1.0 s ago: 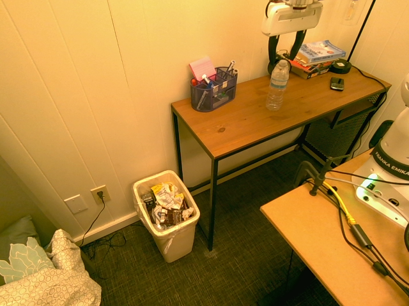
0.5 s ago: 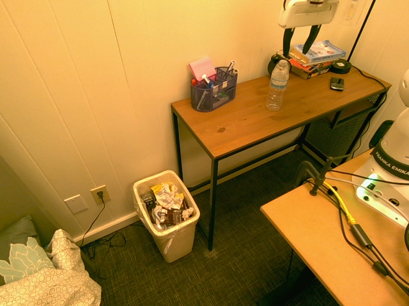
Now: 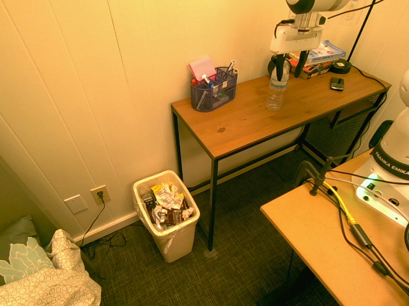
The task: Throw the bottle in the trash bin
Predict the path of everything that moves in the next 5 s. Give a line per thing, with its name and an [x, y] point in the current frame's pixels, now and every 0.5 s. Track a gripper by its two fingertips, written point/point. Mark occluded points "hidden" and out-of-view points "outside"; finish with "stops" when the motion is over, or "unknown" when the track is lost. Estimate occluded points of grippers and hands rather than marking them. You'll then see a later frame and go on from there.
clear plastic water bottle: [277, 86] [276, 86] [276, 86] [278, 81] [279, 60] [254, 67] [221, 96] [193, 120] [177, 132] [169, 134] [168, 159]
robot gripper: [279, 81]/[297, 77] [269, 83]/[286, 77] [270, 85]/[286, 76] [273, 78]/[287, 72] [276, 55]/[289, 50] [251, 61]/[263, 54] [216, 91]/[228, 82] [187, 117]/[200, 107] [171, 130]/[183, 122] [161, 132]/[175, 125] [156, 120]/[174, 114]

